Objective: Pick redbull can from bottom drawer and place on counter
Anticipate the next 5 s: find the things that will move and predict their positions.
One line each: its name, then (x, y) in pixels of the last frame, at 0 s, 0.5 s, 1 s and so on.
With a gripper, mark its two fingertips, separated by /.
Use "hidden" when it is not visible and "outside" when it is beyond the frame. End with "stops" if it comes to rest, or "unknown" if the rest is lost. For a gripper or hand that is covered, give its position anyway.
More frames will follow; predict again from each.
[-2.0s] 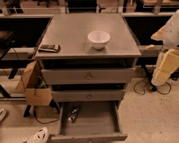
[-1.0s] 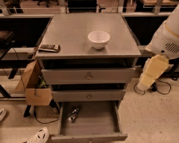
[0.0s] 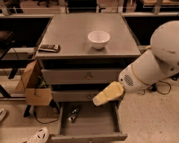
robot gripper: (95, 102)/(100, 95) (90, 96)/(96, 91) (86, 94)/(92, 89) (69, 99)/(75, 95) (57, 102)/(66, 99) (57, 103)/(66, 99) (55, 108)/(67, 104) (59, 117)/(72, 110) (59, 120)/(74, 112) (60, 122)/(77, 114) (62, 121)/(81, 115)

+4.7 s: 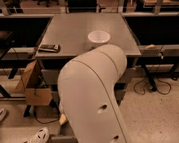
robot gripper: (61, 123)/(78, 114) (62, 121)/(83, 115) (64, 118)/(87, 117) (63, 118)/(85, 121) (63, 115)/(84, 120) (62, 114)/(83, 121) (62, 113)/(81, 122) (61, 111)/(80, 120) (60, 111)/(78, 121) (59, 110)/(76, 121) (58, 108)/(74, 120)

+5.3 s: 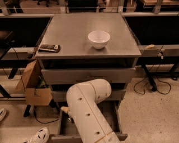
robot gripper: (61, 108)/(76, 121) (64, 108)/(77, 122) (66, 108)/(79, 122) (68, 109)/(79, 121) (70, 110)/(78, 121) (69, 111)/(77, 121) (65, 110)/(73, 121) (63, 108)/(72, 118) (64, 109)/(72, 114) stops

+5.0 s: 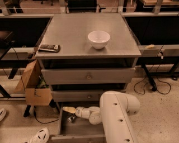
robot gripper: (63, 108)/(72, 113) (64, 110)/(74, 110) (66, 111)/(76, 107) (67, 112)/(78, 105) (69, 112)/(80, 104) (68, 112)/(80, 103) (68, 113)/(81, 103) (70, 114)/(81, 103) (70, 115)/(81, 103) (70, 117)/(80, 104) (70, 121)/(80, 106)

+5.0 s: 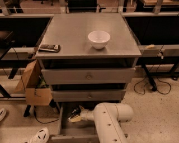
Red Bull can: (74, 115) (74, 115) (74, 115) (74, 115) (74, 115) (73, 115) (73, 114) (73, 114) (73, 115) (74, 116) (77, 116)
robot gripper: (70, 121)/(80, 106) (69, 122)/(78, 106) (67, 122)/(77, 105) (67, 121)/(78, 105) (67, 120)/(78, 104) (67, 120)/(78, 105) (67, 120)/(77, 106) (67, 121)/(77, 107) (68, 121)/(77, 107) (70, 122)/(78, 108) (73, 123)/(81, 108)

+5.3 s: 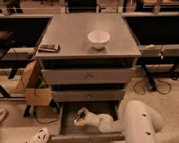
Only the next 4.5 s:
Red Bull can: (79, 116) (79, 116) (78, 116) (76, 113) (69, 104) (67, 103) (67, 94) (67, 79) (71, 56) (79, 35)
robot gripper: (75, 124)/(84, 108) (75, 125)/(83, 107) (75, 127)/(82, 105) (72, 125)/(79, 101) (65, 117)/(74, 90) (63, 116)/(71, 89) (63, 108)/(71, 80) (62, 93)/(70, 64) (66, 72)/(75, 41) (74, 50)/(84, 19)

